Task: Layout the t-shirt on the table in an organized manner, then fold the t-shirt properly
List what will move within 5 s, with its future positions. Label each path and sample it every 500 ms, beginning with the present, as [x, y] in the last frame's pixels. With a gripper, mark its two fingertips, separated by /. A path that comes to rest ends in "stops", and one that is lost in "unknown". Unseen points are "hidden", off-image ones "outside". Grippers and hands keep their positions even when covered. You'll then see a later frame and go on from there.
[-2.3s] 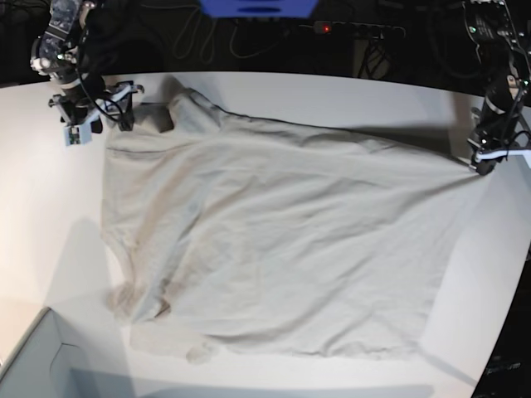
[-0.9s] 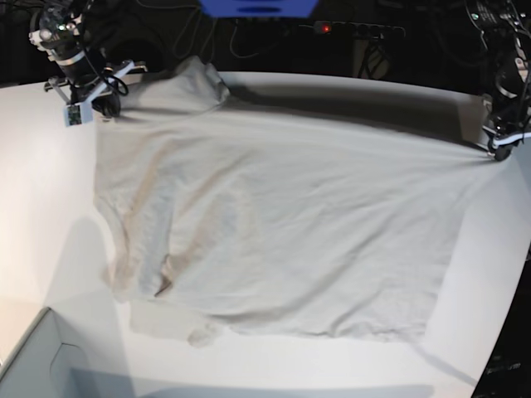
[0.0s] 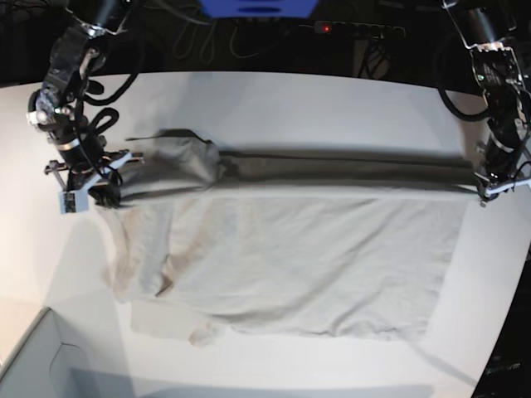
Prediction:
light grey t-shirt: [278, 245] [278, 247] [279, 248] [279, 249] [279, 249] [279, 249] [279, 249] [266, 256] [252, 260] [254, 262] [256, 249]
robot's left gripper: [489, 197]/[489, 197] [484, 222]/[484, 222] [471, 233]/[470, 235] [478, 231]/[471, 246] [465, 185]/[459, 200] [455, 195]/[455, 196] [457, 193]/[457, 194] [474, 195]/[474, 196] [481, 232]/[480, 233] [483, 227]/[483, 228] [476, 194]/[475, 195]
robot's right gripper: [115, 203]/[113, 203] [117, 219]/[116, 219] [115, 230]/[114, 230] [105, 232]/[86, 232] [97, 201]/[76, 202] [103, 182]/[85, 182] [103, 188]/[88, 187] [76, 173]/[75, 173] [45, 226]/[44, 227] [53, 232]/[52, 232] [75, 196]/[73, 196]

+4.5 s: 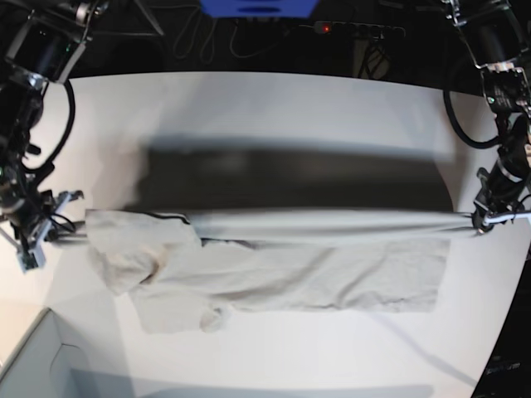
light grey t-shirt: [254, 262] [256, 249] [257, 236] [259, 223] [264, 201] [266, 185] [267, 201] [257, 252] [252, 264] [256, 232] [257, 215]
robot's left gripper: [483, 227]/[483, 228] [476, 194]/[475, 195] [497, 179]/[497, 180] [488, 221]/[488, 222] [493, 173]/[492, 174] [479, 128]/[479, 129] [458, 184]/[457, 185] [430, 257]/[430, 258] [451, 265]/[450, 266] [468, 175]/[468, 176] [466, 154]/[466, 155]
robot's right gripper: [53, 232]/[52, 232] [75, 196]/[73, 196] [67, 175]/[65, 176] [70, 201]/[68, 202] [68, 167]/[66, 167] [77, 116]/[76, 117] [96, 154]/[94, 154] [99, 259]/[98, 259] [67, 215]/[65, 215] [75, 152]/[74, 152] [83, 119]/[81, 119]

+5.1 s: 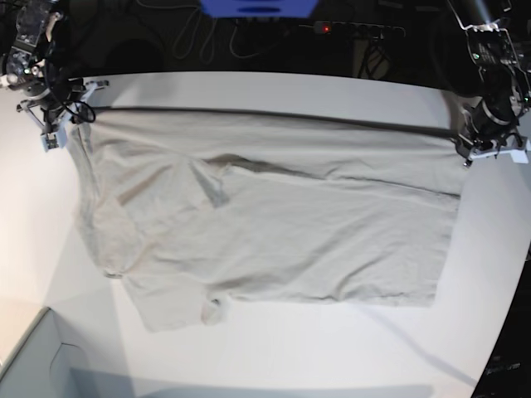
light grey t-shirt: [257, 212] [257, 211] [257, 211] [257, 211] [257, 210] [261, 201] [267, 184] [268, 177] stops
robot's left gripper: [466, 153]/[465, 154] [484, 131]/[478, 150] [496, 220]/[488, 243] [453, 254]/[437, 273] [440, 240]/[421, 255] [453, 214]/[435, 228] [461, 192]/[442, 205] [460, 189]/[440, 201] [482, 240]/[463, 256] [477, 236]/[454, 258] [468, 241]/[441, 256]
robot's right gripper: [84, 119]/[81, 119] [44, 137]/[28, 138] [71, 198]/[54, 200] [93, 253]/[79, 253] [99, 241]/[85, 239] [92, 208]/[78, 206] [107, 163]/[91, 163] [89, 164]/[74, 163] [94, 235]/[76, 235] [108, 223]/[88, 225] [99, 224]/[99, 224]

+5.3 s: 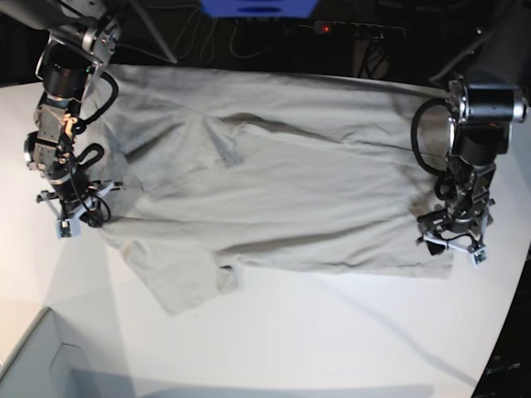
light grey t-shirt: [268, 177] [268, 177] [267, 176] [267, 175] [266, 173] [265, 172] [264, 171] [262, 156] [264, 150] [268, 147] [270, 145]
robot's left gripper: [466, 232]/[439, 246] [453, 238]/[452, 239] [443, 242]/[442, 243] [461, 234]/[460, 235] [462, 238]/[461, 238] [463, 237]/[462, 238] [464, 237]/[463, 238] [464, 238]/[463, 239] [461, 216]/[460, 216] [467, 176]/[456, 187] [490, 199]/[479, 212]
robot's right gripper: [100, 224]/[99, 224] [99, 225]/[98, 225] [82, 238]/[81, 238] [90, 229]/[79, 230] [114, 227]/[94, 229] [113, 221]/[98, 221] [95, 222]/[94, 222] [75, 206]/[74, 206] [78, 160]/[77, 160] [83, 148]/[75, 148] [68, 163]/[55, 163]

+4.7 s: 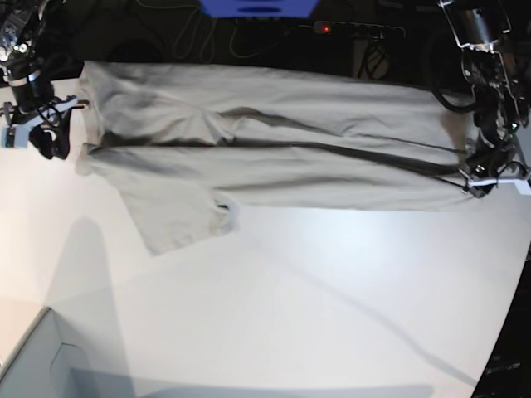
light grey t-shirt: [270, 145] [270, 145] [270, 145] [270, 145] [270, 145] [270, 145] [270, 145] [269, 148] [267, 160] [264, 177] [262, 184]
robot's left gripper: [485, 179]/[475, 192] [491, 202]/[480, 215] [475, 205]/[467, 219] [460, 216]/[459, 218] [461, 217]/[460, 218] [461, 217]/[460, 218] [459, 217]/[459, 218] [459, 217]/[458, 218] [468, 257]/[467, 258] [457, 294]/[456, 295] [458, 283]/[456, 284]
robot's right gripper: [68, 156]/[56, 156] [66, 170]/[53, 170] [74, 171]/[61, 171] [74, 222]/[60, 224] [143, 234]/[124, 238] [163, 244]/[142, 248] [157, 238]/[135, 242] [155, 237]/[154, 237] [127, 287]/[126, 287] [125, 323]/[124, 324] [107, 284]/[105, 284]

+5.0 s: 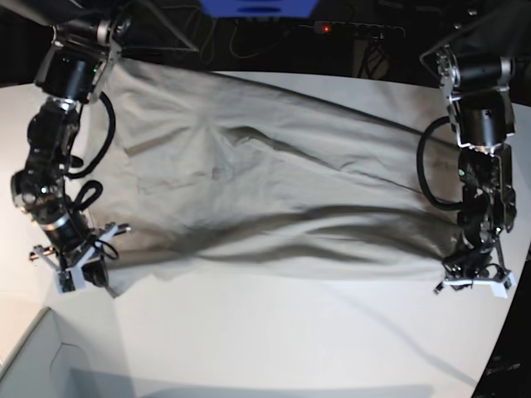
light grey t-shirt: [262, 184] [269, 163] [274, 157] [273, 154] [272, 151] stops
robot's left gripper: [458, 283]/[456, 284] [458, 276]/[457, 277] [465, 267]/[464, 268] [467, 254]/[465, 255] [469, 243]/[468, 244] [470, 224]/[469, 225] [461, 259]/[460, 260] [450, 267]/[449, 267] [455, 222]/[454, 222] [488, 205]/[469, 216] [479, 226]/[458, 238]
robot's right gripper: [107, 284]/[105, 284] [113, 230]/[111, 230] [126, 171]/[125, 171] [156, 131]/[155, 131] [164, 118]/[163, 119] [164, 106]/[163, 106] [163, 105]/[162, 106] [165, 113]/[163, 113] [165, 120]/[163, 120] [165, 119]/[164, 119] [165, 124]/[163, 124]

